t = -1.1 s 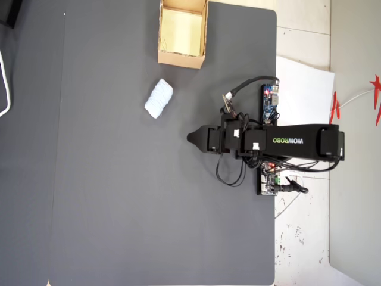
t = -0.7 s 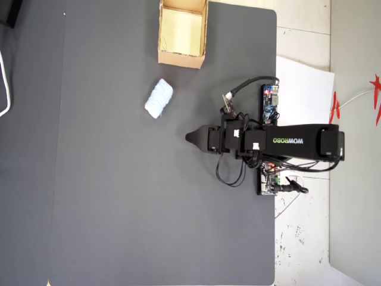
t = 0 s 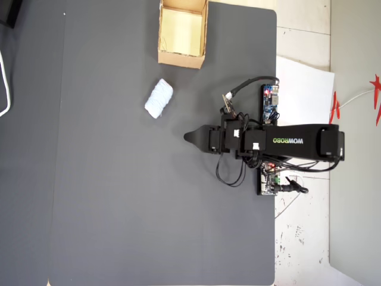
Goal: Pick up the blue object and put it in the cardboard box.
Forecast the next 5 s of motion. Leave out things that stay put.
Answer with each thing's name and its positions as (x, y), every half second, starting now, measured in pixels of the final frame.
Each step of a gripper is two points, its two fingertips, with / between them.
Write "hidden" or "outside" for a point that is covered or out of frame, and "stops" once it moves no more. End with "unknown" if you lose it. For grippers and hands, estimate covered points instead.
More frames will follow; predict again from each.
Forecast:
light blue spool of yarn: (159, 98) (159, 98) (159, 98) (159, 98) (158, 98) (156, 97) (154, 93) (151, 78) (163, 53) (175, 28) (179, 19)
gripper: (190, 141)/(184, 137) (188, 138)/(182, 137) (182, 131)/(177, 134) (168, 119)/(160, 120) (161, 101)/(149, 98) (149, 95)/(139, 93) (143, 92)/(137, 89) (139, 71)/(135, 67) (173, 25)/(170, 17) (180, 27)/(176, 14) (177, 64)/(175, 55)

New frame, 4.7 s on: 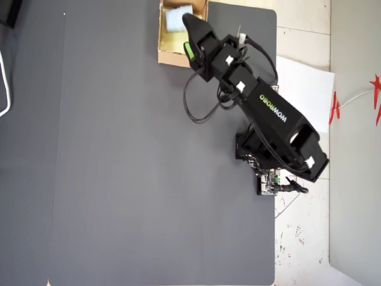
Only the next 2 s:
gripper: (181, 35)/(177, 22) (176, 93)/(176, 86) (180, 137)/(178, 133) (190, 140)/(184, 137) (190, 140)/(184, 137)

